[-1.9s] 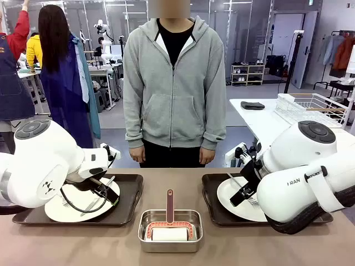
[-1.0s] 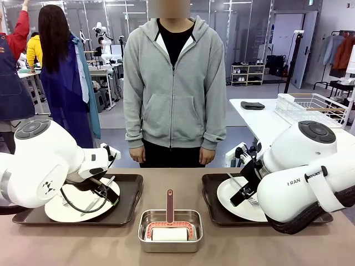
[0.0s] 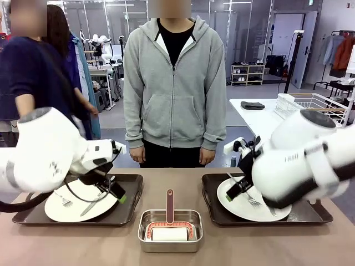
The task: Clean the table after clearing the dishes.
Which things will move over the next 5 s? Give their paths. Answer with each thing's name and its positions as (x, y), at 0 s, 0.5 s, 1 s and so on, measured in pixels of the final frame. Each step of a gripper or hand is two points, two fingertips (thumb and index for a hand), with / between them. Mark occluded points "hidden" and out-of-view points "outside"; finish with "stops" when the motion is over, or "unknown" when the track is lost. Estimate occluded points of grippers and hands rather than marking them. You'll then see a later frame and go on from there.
hand on the left: (144, 160)/(141, 162) (144, 160)/(141, 162) (144, 160)/(141, 162) (144, 160)/(141, 162) (144, 160)/(141, 162) (145, 160)/(141, 162) (146, 160)/(142, 162) (149, 160)/(146, 162) (143, 158)/(140, 161) (84, 155)/(78, 158) (30, 178)/(24, 182)
hand on the right: (200, 161)/(203, 164) (200, 161)/(203, 164) (200, 161)/(203, 164) (200, 161)/(203, 164) (200, 161)/(203, 164) (200, 161)/(203, 164) (201, 161)/(204, 164) (205, 162)/(208, 165) (205, 163)/(208, 166) (175, 159)/(175, 164) (143, 183)/(148, 195)
robot's left gripper: (124, 200)/(107, 190) (117, 158)/(113, 165) (97, 147)/(101, 167) (98, 147)/(103, 167) (43, 146)/(52, 168) outside outside stops
robot's right gripper: (246, 187)/(228, 197) (235, 155)/(228, 148) (236, 162)/(238, 144) (238, 160)/(241, 143) (282, 157)/(289, 139) outside outside stops

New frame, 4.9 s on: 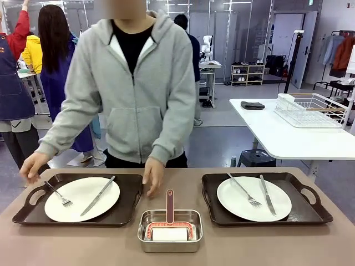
dark brown serving tray: (80, 200) (81, 196) (114, 180) (187, 151) (239, 127) (257, 120) (264, 119) stops
white round plate: (82, 199) (83, 195) (114, 179) (185, 149) (238, 125) (255, 118) (261, 117) (264, 117) stops
silver fork: (59, 194) (60, 191) (89, 178) (169, 153) (235, 128) hidden (263, 119) (264, 119) (265, 119) (265, 119) (269, 99)
silver table knife: (98, 197) (98, 193) (126, 176) (189, 146) (238, 123) hidden hidden hidden (262, 115) stops
hand on the left: (30, 177)/(24, 181) (32, 182)/(27, 187) (62, 176)/(61, 182) (153, 158)/(150, 162) (239, 137)/(234, 140) (271, 125)/(266, 129) (276, 123)/(272, 128) (277, 122)/(275, 127) (276, 121)/(274, 126) (271, 120)/(268, 123) (269, 101)/(266, 104)
hand on the right: (144, 182)/(149, 195) (141, 185)/(144, 194) (163, 170)/(166, 177) (208, 135)/(212, 139) (232, 111)/(235, 113) outside outside outside outside outside outside
robot's left gripper: outside outside outside outside outside/(10, 140) (103, 153)/(100, 161) (135, 189)/(130, 186) (135, 188)/(130, 185) (140, 187)/(143, 178) (154, 180)/(156, 172) (159, 181)/(161, 177)

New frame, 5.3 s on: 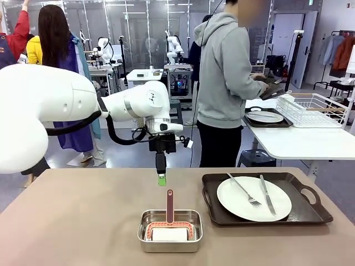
silver fork: (272, 84) (272, 81) (266, 81) (264, 79) (269, 78) (287, 93) (290, 98) stops
silver table knife: (262, 115) (262, 115) (262, 115) (262, 115) (262, 115) (262, 115) (262, 115) (263, 106) (265, 93) hidden (268, 83)
pink-handled lint roller: (170, 221) (170, 221) (170, 221) (170, 221) (170, 221) (171, 218) (173, 202) (145, 175) (111, 159) (111, 168) (109, 167)
dark gray cloth: (270, 89) (268, 83) (265, 81) (262, 82) (256, 84) (250, 88) hidden (258, 88) (259, 93) (260, 92) (262, 87)
hand on the left: (268, 86)/(266, 90) (266, 84)/(265, 88) (261, 83)/(261, 87) (261, 81)/(261, 85) (270, 79)/(271, 83) (289, 89)/(286, 94) (273, 106)/(270, 110) (263, 105)/(260, 109) (265, 91)/(263, 96) (255, 87)/(254, 92) (262, 83)/(261, 87)
robot's left gripper: (163, 186)/(164, 183) (164, 199)/(164, 198) (169, 206)/(169, 207) (171, 208)/(171, 208) (172, 208)/(171, 208) (173, 204)/(172, 204) (175, 183)/(174, 184) (147, 151)/(143, 152) (98, 144)/(94, 146) (101, 156)/(97, 158) (98, 153)/(94, 155)

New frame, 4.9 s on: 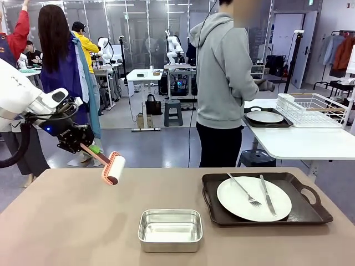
white round plate: (265, 117) (265, 117) (265, 117) (265, 117) (265, 117) (264, 111) (263, 105) (267, 98) (288, 91) (310, 83) (322, 87)
silver table knife: (265, 81) (280, 87) (288, 96) stops
pink-handled lint roller: (108, 165) (113, 174) (115, 185) (114, 198) (106, 198) (76, 199) (45, 199) (20, 198) (17, 188) (14, 178) (12, 172)
dark gray cloth: (263, 86) (254, 90) (246, 100) (245, 109) (257, 94) (263, 94) (269, 93) (272, 93) (263, 94) (254, 95) (247, 96)
hand on the left: (257, 83)/(257, 87) (282, 83)/(279, 89) (292, 90)/(289, 95) (280, 115)/(275, 118) (271, 118)/(268, 124) (268, 111)/(265, 116) (265, 103)/(262, 108) (266, 95)/(264, 100) (290, 85)/(288, 90) (313, 75)/(312, 81) (326, 76)/(327, 81)
robot's left gripper: (98, 152)/(94, 155) (104, 164)/(100, 166) (104, 173)/(101, 176) (104, 187)/(100, 190) (94, 189)/(90, 193) (65, 192)/(62, 196) (29, 190)/(26, 193) (4, 186)/(0, 189) outside outside outside

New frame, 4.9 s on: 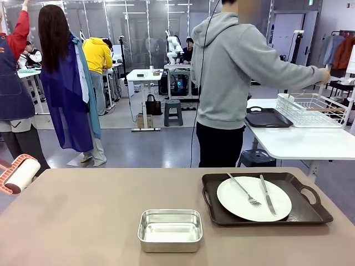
white round plate: (323, 83) (317, 100) (323, 99) stops
pink-handled lint roller: (12, 172) (12, 172) (41, 147) (91, 164) (141, 180) (168, 198) (170, 209) (169, 212) stops
dark gray cloth: (247, 96) hidden (243, 99) (246, 102) (248, 104) stops
hand on the left: (327, 72)/(328, 79) (321, 90)/(326, 89) (321, 98)/(315, 103) (288, 112)/(283, 116) (256, 127)/(250, 130) (242, 135)/(235, 138) (242, 134)/(236, 137) (231, 137)/(226, 139) (182, 145)/(178, 148) (153, 151)/(150, 154) (152, 154)/(149, 156)
hand on the right: outside outside outside outside (241, 100)/(245, 100) outside outside (229, 125)/(230, 129) (220, 136)/(220, 139) (214, 148)/(214, 151) (213, 156)/(215, 160)
robot's left gripper: outside outside (32, 129)/(29, 130) (139, 158)/(139, 154) (161, 170)/(163, 166) (168, 182)/(169, 178) (170, 194)/(170, 190) (168, 198)/(168, 194) (163, 197)/(164, 185) (164, 192)/(164, 178) (165, 192)/(165, 179)

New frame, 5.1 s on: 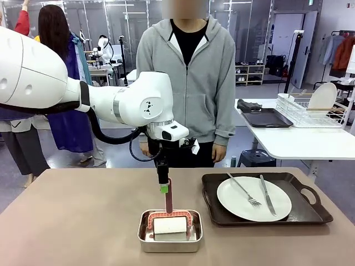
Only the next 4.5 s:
dark brown serving tray: (264, 199) (264, 199) (264, 199) (264, 199) (264, 199) (264, 199) (264, 199) (264, 199) (236, 181) (218, 158)
white round plate: (254, 198) (254, 198) (254, 198) (254, 198) (254, 198) (254, 198) (254, 198) (254, 198) (232, 181) (216, 157)
silver fork: (245, 191) (245, 191) (245, 191) (245, 191) (245, 191) (245, 191) (245, 191) (245, 191) (224, 176) (208, 156)
silver table knife: (267, 196) (267, 196) (267, 196) (267, 196) (267, 196) (267, 196) (267, 196) (267, 196) (243, 176) (221, 153)
hand on the left: (152, 155)/(149, 157) (152, 158)/(149, 162) (143, 164)/(140, 167) (143, 166)/(140, 169) (150, 167)/(147, 169) (157, 167)/(154, 170) (184, 164)/(183, 171) (201, 175)/(199, 192) (192, 171)/(188, 185) (189, 154)/(185, 168)
hand on the right: (213, 158)/(215, 162) (215, 164)/(217, 168) (205, 165)/(208, 169) (203, 166)/(206, 169) (209, 165)/(212, 169) (216, 165)/(219, 168) (267, 165)/(271, 169) (308, 181)/(317, 190) (265, 159)/(274, 166) (234, 139)/(240, 141)
robot's left gripper: (165, 193)/(165, 179) (164, 191)/(164, 178) (133, 149)/(130, 147) (64, 134)/(62, 144) outside outside stops

